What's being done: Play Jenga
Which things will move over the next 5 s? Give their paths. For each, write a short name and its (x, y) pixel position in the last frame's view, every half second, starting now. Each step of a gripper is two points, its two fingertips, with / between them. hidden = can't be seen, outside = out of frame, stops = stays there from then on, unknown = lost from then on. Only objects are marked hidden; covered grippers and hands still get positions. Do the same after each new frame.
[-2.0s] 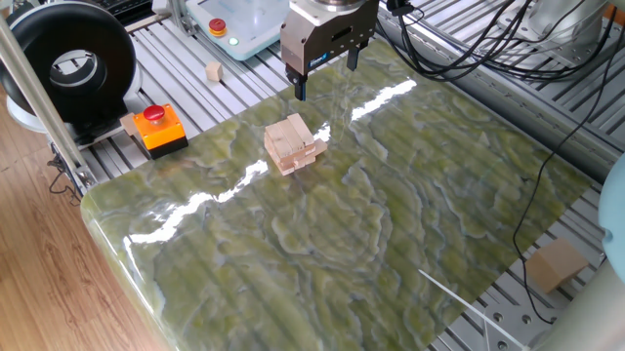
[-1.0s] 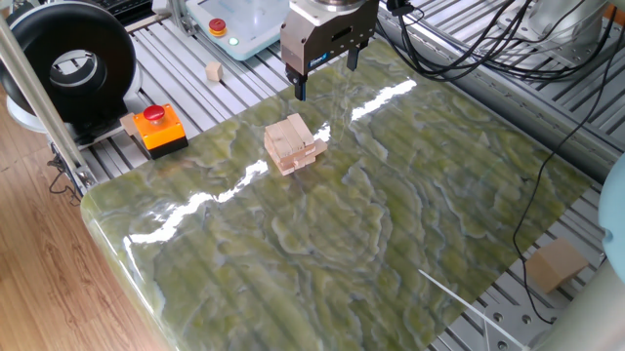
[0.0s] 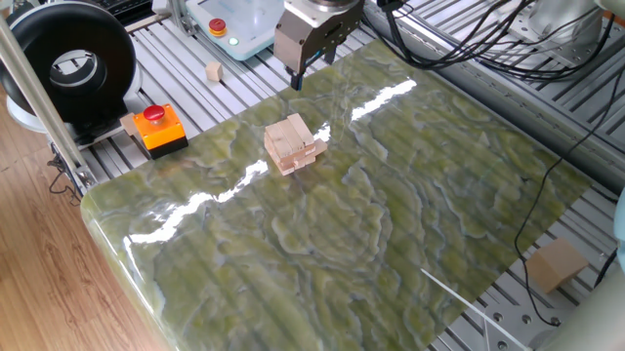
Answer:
gripper: (312, 72)/(315, 70) (310, 71)/(313, 69) (313, 75)/(315, 72) (320, 77)/(322, 74) (316, 80)/(318, 77) (323, 77)/(325, 74) (325, 79)/(327, 76) (321, 80)/(323, 77) (313, 80)/(315, 78) stops

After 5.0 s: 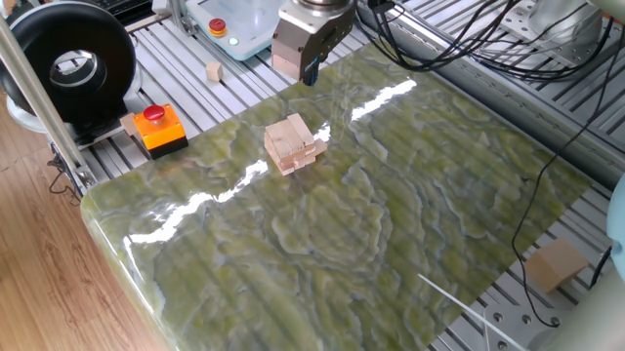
gripper: (310, 79)/(312, 77) (311, 75)/(314, 72) (307, 72)/(310, 70) (290, 52)/(293, 50) (300, 48)/(302, 45) (297, 50)/(297, 47) (290, 57)/(289, 55) (299, 61)/(298, 58) (308, 57)/(307, 55) (307, 55)/(305, 52) (299, 53)/(298, 50)

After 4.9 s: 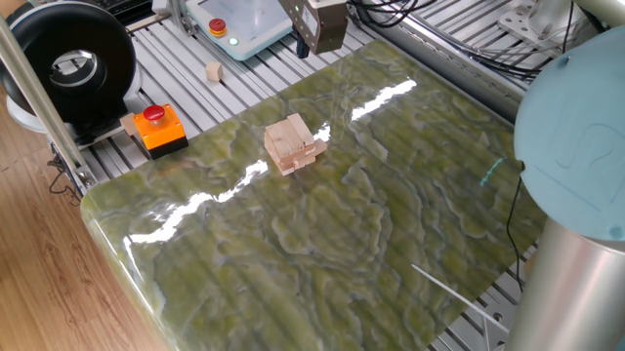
gripper: (300, 53)/(299, 50) (299, 53)/(298, 51) (298, 54)/(297, 52) (310, 60)/(308, 58) (319, 55)/(318, 53) (320, 54)/(318, 51) (328, 49)/(326, 47) (325, 43)/(324, 41) (319, 45)/(318, 42) (304, 52)/(302, 50) (286, 83)/(285, 81)

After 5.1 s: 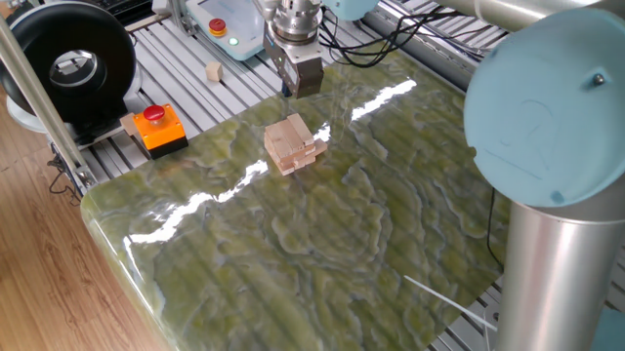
gripper: (286, 91)/(284, 89) (291, 91)/(289, 88) (298, 93)/(296, 91) (301, 94)/(300, 92) (307, 98)/(305, 95) (313, 97)/(311, 94) (311, 92)/(309, 89) (310, 90)/(309, 88) (312, 99)/(310, 97) (314, 110)/(312, 108) (316, 117)/(314, 115)

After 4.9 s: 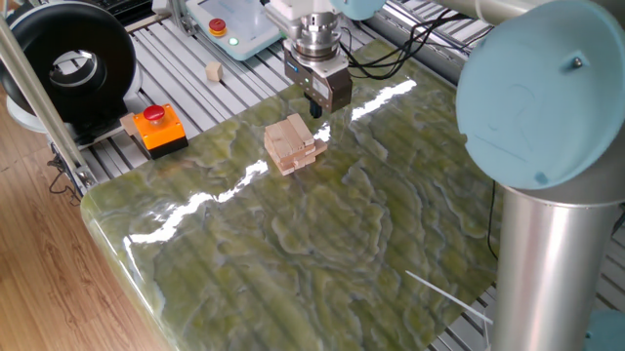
gripper: (315, 115)/(313, 113) (319, 118)/(317, 116) (326, 126)/(312, 114) (327, 129)/(314, 117) (323, 133)/(310, 121) (325, 137)/(312, 125) (331, 139)/(318, 127) (328, 139)/(316, 127) (327, 140)/(314, 128) (331, 145)/(311, 127) (330, 149)/(310, 131)

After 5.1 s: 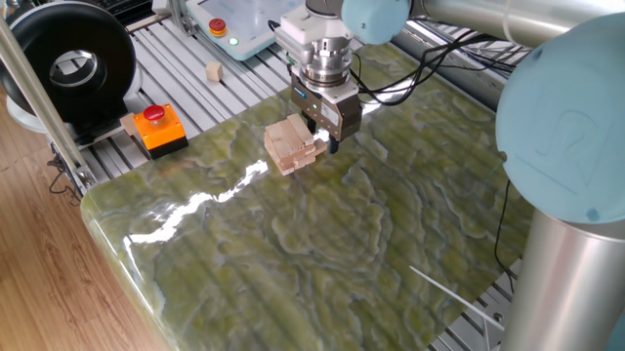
gripper: (330, 150)/(310, 132) (329, 152)/(309, 133) (322, 149)/(309, 137) (322, 149)/(309, 137) (322, 149)/(309, 136) (319, 146)/(312, 140) (317, 144)/(315, 142) (318, 144)/(316, 142) (319, 145)/(317, 143) stops

